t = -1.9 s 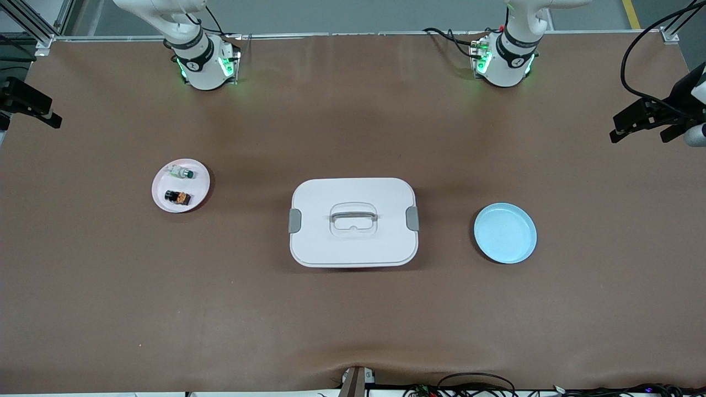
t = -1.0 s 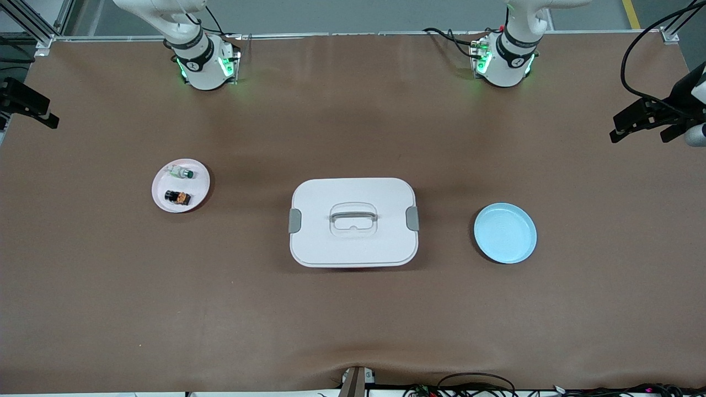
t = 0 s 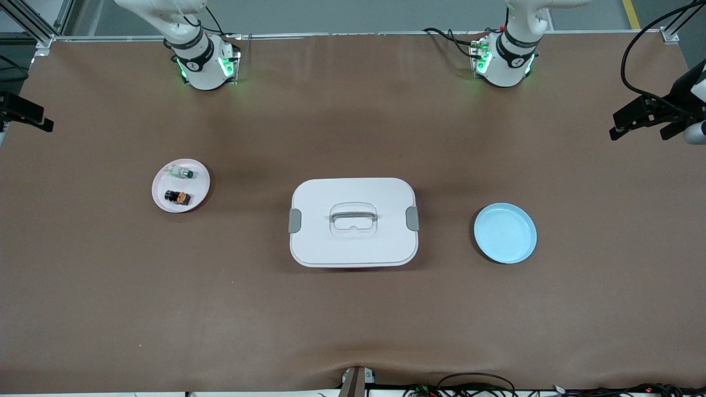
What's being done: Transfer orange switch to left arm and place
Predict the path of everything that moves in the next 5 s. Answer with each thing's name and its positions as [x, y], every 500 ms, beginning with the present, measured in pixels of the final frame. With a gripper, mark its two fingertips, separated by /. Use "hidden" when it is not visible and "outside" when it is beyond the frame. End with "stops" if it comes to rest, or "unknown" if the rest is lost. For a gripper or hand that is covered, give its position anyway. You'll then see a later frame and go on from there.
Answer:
robot's left gripper: [613, 137]/[659, 136] [607, 136]/[654, 136] [607, 135]/[654, 136] [606, 135]/[653, 136] [598, 135]/[645, 136] [596, 135]/[643, 136] [596, 134]/[643, 136] [587, 131]/[632, 135] stops
robot's right gripper: [5, 127]/[51, 127] [12, 141]/[56, 141] [58, 167]/[96, 168] [102, 171]/[135, 176] [131, 176]/[161, 180] [144, 189]/[172, 193] [152, 195]/[179, 199] [158, 198]/[184, 203] [159, 197]/[185, 202] [161, 194]/[186, 200] [164, 193]/[187, 198]

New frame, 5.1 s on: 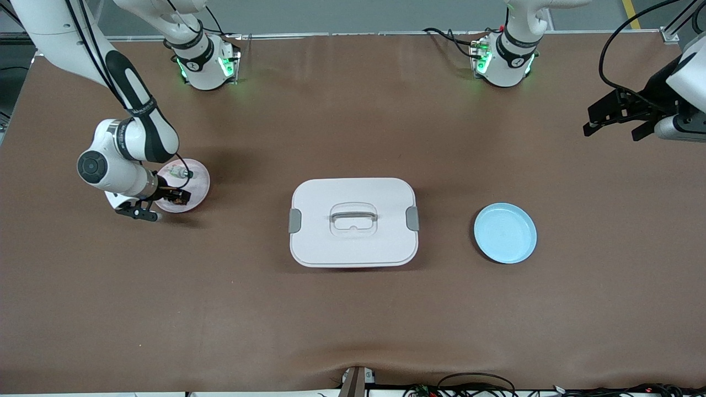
black and orange switch: [178, 197] [178, 195] [190, 191] [222, 181] [263, 162] [304, 154] [348, 172] [370, 184] [374, 189] [379, 190] [383, 191]
robot's left gripper: [586, 133]/[630, 137] [585, 132]/[629, 137] [571, 125]/[612, 134] [537, 125]/[566, 141] [495, 138]/[524, 158] [445, 155]/[472, 175] [392, 158]/[421, 180] [382, 171]/[409, 189] [378, 174]/[403, 190] [372, 178]/[398, 193] [374, 184]/[400, 199]
robot's right gripper: [166, 193]/[185, 198] [167, 191]/[186, 196] [181, 183]/[199, 192] [211, 166]/[228, 181] [258, 146]/[274, 165] [302, 136]/[314, 160] [352, 152]/[360, 180] [374, 167]/[378, 197] [378, 170]/[381, 201] [384, 167]/[386, 198] [389, 167]/[390, 198]

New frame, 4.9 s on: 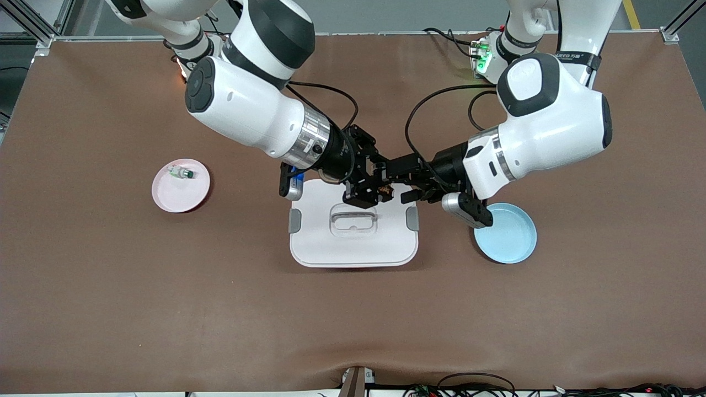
black and orange switch: [383, 191] [387, 194] [389, 196] [391, 198] [392, 199] [393, 200] [402, 196] [432, 183] [475, 168] [513, 172] [539, 186]
robot's left gripper: [374, 183]/[400, 198] [368, 184]/[394, 199] [372, 187]/[398, 201] [375, 185]/[400, 201] [375, 189]/[390, 200] [377, 191]/[387, 198] [378, 192]/[388, 199] [407, 181]/[417, 189] [462, 155]/[472, 163] [501, 166]/[512, 171] [526, 177]/[538, 181]
robot's right gripper: [388, 166]/[389, 198] [394, 167]/[394, 199] [395, 171]/[395, 203] [397, 176]/[397, 208] [400, 176]/[400, 207] [402, 177]/[401, 208] [399, 171]/[398, 213] [362, 171]/[372, 209] [288, 169]/[310, 200] [203, 172]/[235, 190] [137, 177]/[176, 185]

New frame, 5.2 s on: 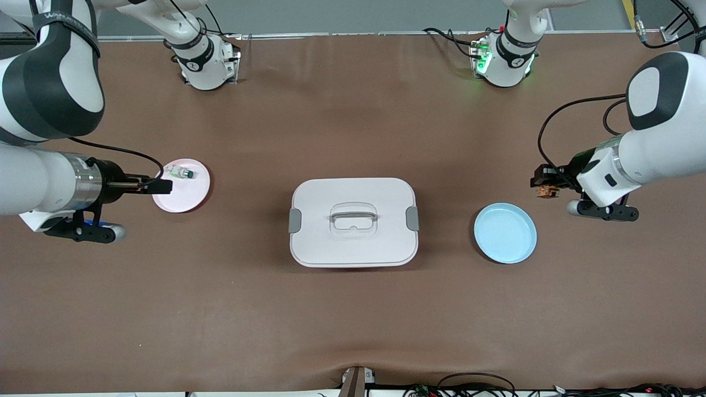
black and orange switch: [547, 191] [548, 204] [546, 215] [536, 220] [526, 225] [515, 227] [508, 229] stops
robot's left gripper: [533, 184]/[545, 186] [536, 203]/[547, 199] [537, 216]/[545, 207] [532, 226]/[535, 215] [528, 233]/[527, 222] [515, 234]/[515, 223] [506, 236]/[505, 225] [505, 238]/[504, 228] [504, 239]/[504, 228] [504, 245]/[507, 222] [514, 260]/[520, 232]
robot's right gripper: [130, 180]/[169, 185] [115, 183]/[157, 183] [90, 191]/[133, 187] [60, 193]/[102, 192] [26, 179]/[72, 180] [14, 175]/[60, 176] outside/[41, 166] outside/[46, 157] [4, 148]/[55, 144] [8, 146]/[58, 142] [10, 146]/[59, 143]

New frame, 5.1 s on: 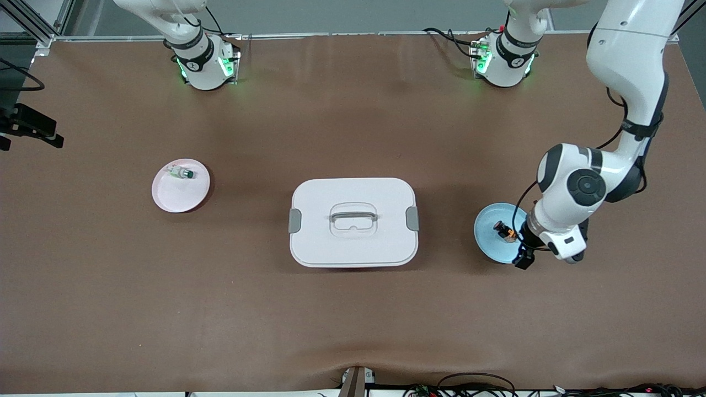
robot's left gripper: [517, 263]/[523, 235] [549, 272]/[561, 243] [552, 270]/[569, 243] [565, 257]/[594, 240] [572, 247]/[607, 239] [594, 233]/[636, 232] [615, 205]/[661, 203] [618, 193]/[665, 193] [612, 187]/[660, 187] [621, 177]/[671, 177] [618, 171]/[666, 169]

